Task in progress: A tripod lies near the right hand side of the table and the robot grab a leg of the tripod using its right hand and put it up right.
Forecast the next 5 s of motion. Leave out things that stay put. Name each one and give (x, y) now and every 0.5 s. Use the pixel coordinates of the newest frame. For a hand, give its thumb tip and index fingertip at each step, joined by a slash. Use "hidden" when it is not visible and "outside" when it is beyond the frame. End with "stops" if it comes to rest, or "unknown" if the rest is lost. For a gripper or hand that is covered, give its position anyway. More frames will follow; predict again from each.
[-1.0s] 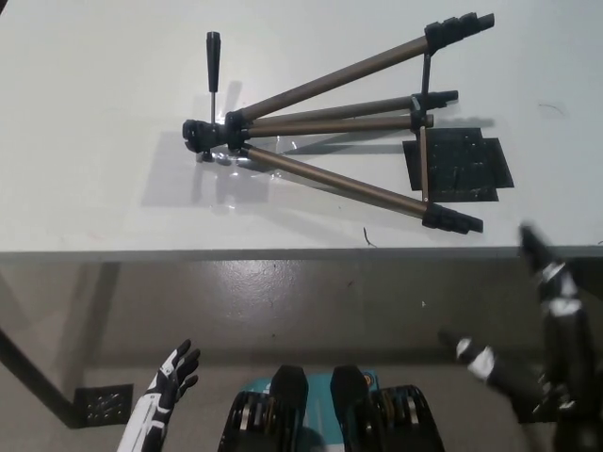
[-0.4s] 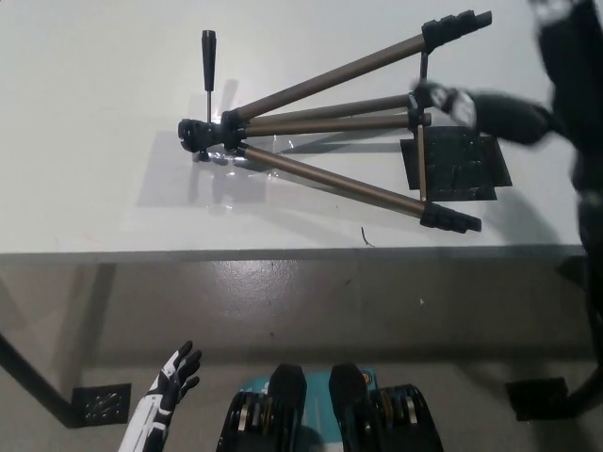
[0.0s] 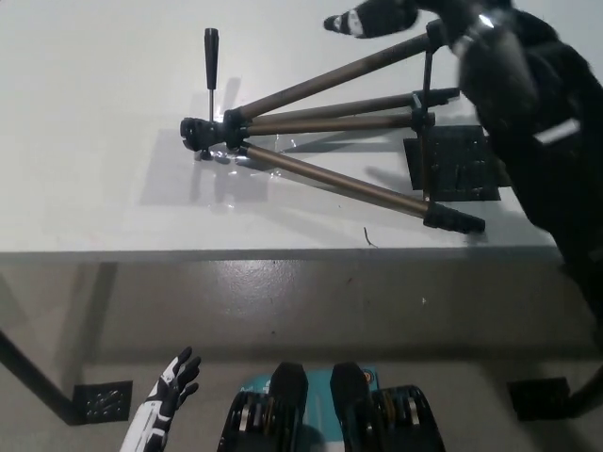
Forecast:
bronze and black tripod: (341, 121) (341, 121) (341, 121) (350, 124) (369, 72) (404, 42) (379, 40) (357, 58) (347, 63) (353, 62) (353, 62)
left robot hand: (189, 348)/(199, 359) (187, 352)/(197, 362) (187, 355)/(197, 364) (187, 355)/(197, 364) (191, 357)/(201, 367) (195, 368)/(204, 378) (206, 386)/(215, 396) stops
right robot hand: (326, 24)/(386, 0) (341, 96)/(301, 2) (364, 90)/(350, 69) (379, 92)/(361, 68) (412, 39)/(396, 9) (436, 13)/(422, 1) (433, 40)/(437, 14) (409, 87)/(418, 65) (375, 100)/(442, 49) (393, 85)/(455, 25) (479, 150)/(544, 77)

